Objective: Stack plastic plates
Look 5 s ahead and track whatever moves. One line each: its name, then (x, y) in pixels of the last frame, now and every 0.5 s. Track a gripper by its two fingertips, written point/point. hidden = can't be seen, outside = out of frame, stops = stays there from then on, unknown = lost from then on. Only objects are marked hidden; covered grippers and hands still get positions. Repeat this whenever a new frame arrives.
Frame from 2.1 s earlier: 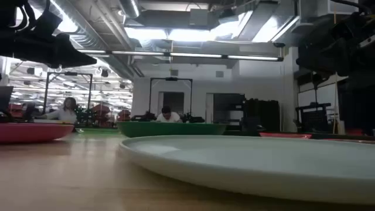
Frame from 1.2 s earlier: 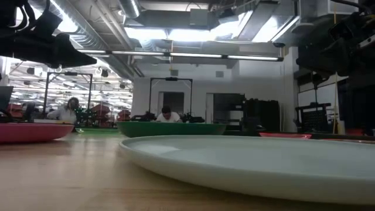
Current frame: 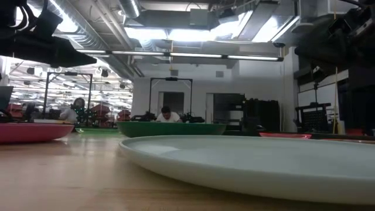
white plastic plate: (270, 166) (270, 166) (270, 166) (270, 166) (270, 166) (270, 166) (270, 166) (270, 166) (273, 168) (281, 172) (287, 175)
dark green plastic plate: (171, 130) (171, 130) (171, 130) (171, 130) (171, 130) (171, 130) (171, 130) (171, 130) (175, 128) (183, 125) (183, 125)
robot's left gripper: (96, 61)/(96, 61) (99, 56)/(99, 56) (100, 47)/(100, 46) (105, 47)/(105, 47) (110, 52)/(110, 52) (112, 52)/(112, 52) (116, 48)/(116, 48) (119, 50)/(119, 50) (122, 51)/(122, 50) (124, 56)/(124, 56) (124, 57)/(124, 57)
robot's right gripper: (296, 46)/(295, 46) (289, 57)/(289, 57) (277, 59)/(277, 60) (252, 65)/(252, 65) (228, 72)/(229, 73) (214, 78)/(221, 84) (212, 87)/(220, 93) (214, 113)/(223, 119) (213, 125)/(222, 131) (217, 128)/(217, 128) (211, 118)/(211, 118)

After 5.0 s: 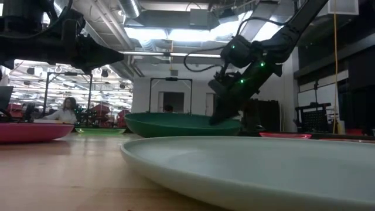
white plastic plate: (287, 175) (287, 175) (287, 175) (287, 175) (287, 175) (287, 175) (287, 175) (287, 175) (287, 175) (287, 175) (266, 166)
dark green plastic plate: (183, 125) (189, 101) (240, 64) (271, 65) (284, 102) (279, 147) (280, 144) (280, 144) (280, 144) (280, 144) (260, 139)
robot's left gripper: (124, 57)/(124, 57) (124, 57)/(124, 57) (124, 57)/(124, 57) (124, 57)/(124, 56) (121, 51)/(121, 51) (121, 39)/(121, 39) (134, 39)/(134, 39) (146, 47)/(146, 47) (133, 35)/(133, 34) (127, 31)/(127, 31) (126, 31)/(126, 30)
robot's right gripper: (211, 118)/(211, 118) (212, 91)/(212, 91) (230, 79)/(230, 79) (243, 75)/(243, 75) (242, 107)/(242, 107) (235, 113)/(235, 116) (260, 60)/(254, 71) outside outside outside outside

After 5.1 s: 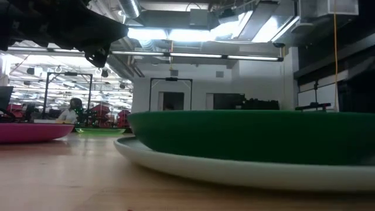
white plastic plate: (261, 164) (214, 149) stops
dark green plastic plate: (255, 138) (212, 131) stops
robot's left gripper: (126, 31)/(126, 30) (126, 31)/(126, 30) (123, 28)/(122, 28) (122, 28)/(122, 27) (120, 26)/(119, 25) (120, 28)/(120, 27) (119, 26)/(119, 25) (130, 56)/(126, 49) (45, 89)/(36, 79) (19, 121)/(8, 119) (16, 139)/(5, 142)
robot's right gripper: outside (331, 132)/(306, 139) (326, 40)/(308, 56) (338, 52)/(326, 57) outside outside outside (368, 37)/(355, 51) (294, 55)/(294, 63) (289, 53)/(289, 60) (287, 52)/(288, 59)

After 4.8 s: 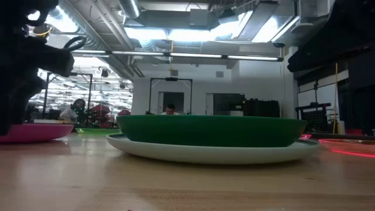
magenta plastic plate: (25, 132) (40, 132) (50, 122) (75, 104) (124, 78) (173, 53) (189, 84) (200, 111) hidden hidden hidden
robot's left gripper: (15, 132)/(3, 133) (13, 143)/(7, 145) (23, 118)/(22, 118) (53, 94)/(51, 95) (98, 64)/(97, 64) (142, 42)/(141, 41) (163, 88)/(162, 89) (166, 100)/(163, 101) (151, 88)/(139, 90) (144, 34)/(133, 25) (142, 27)/(131, 17)
robot's right gripper: (287, 52)/(288, 59) (287, 49)/(287, 57) (285, 44)/(286, 54) (286, 45)/(286, 55) (286, 45)/(286, 55) (286, 45)/(286, 55) (287, 39)/(286, 49) (287, 39)/(286, 49) (289, 40)/(287, 50) (323, 48)/(312, 62) outside

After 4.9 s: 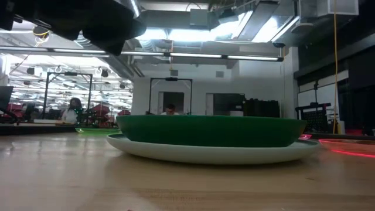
peach plastic plate: hidden hidden hidden hidden hidden hidden hidden hidden hidden (240, 42) (197, 77)
robot's left gripper: (142, 28)/(131, 18) (142, 27)/(131, 17) (143, 28)/(132, 19) (142, 30)/(132, 21) (142, 30)/(132, 21) (143, 31)/(132, 22) (144, 28)/(133, 18) (145, 26)/(135, 15) (145, 26)/(135, 15) (144, 24)/(133, 14) outside
robot's right gripper: outside outside outside outside outside outside outside outside (353, 83)/(353, 83) (256, 71)/(256, 72) (228, 86)/(228, 86)

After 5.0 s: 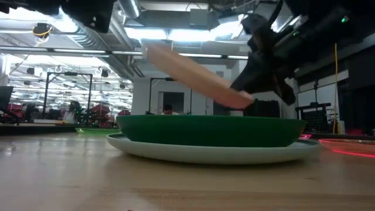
peach plastic plate: (197, 77) (196, 99) (207, 109) hidden hidden hidden hidden hidden hidden hidden hidden
robot's left gripper: outside outside outside outside outside outside (120, 10)/outside (124, 14)/(111, 2) (122, 15)/(108, 4) (124, 17)/(110, 6) (123, 20)/(109, 10)
robot's right gripper: (228, 86)/(228, 86) (230, 107)/(231, 108) (228, 99)/(234, 107) (252, 78)/(255, 86) (328, 116)/(330, 118) (351, 122)/(352, 122) (355, 112)/(354, 113) (346, 105)/(346, 107) (360, 124)/(359, 127) (361, 124)/(359, 126) (365, 130)/(362, 132)

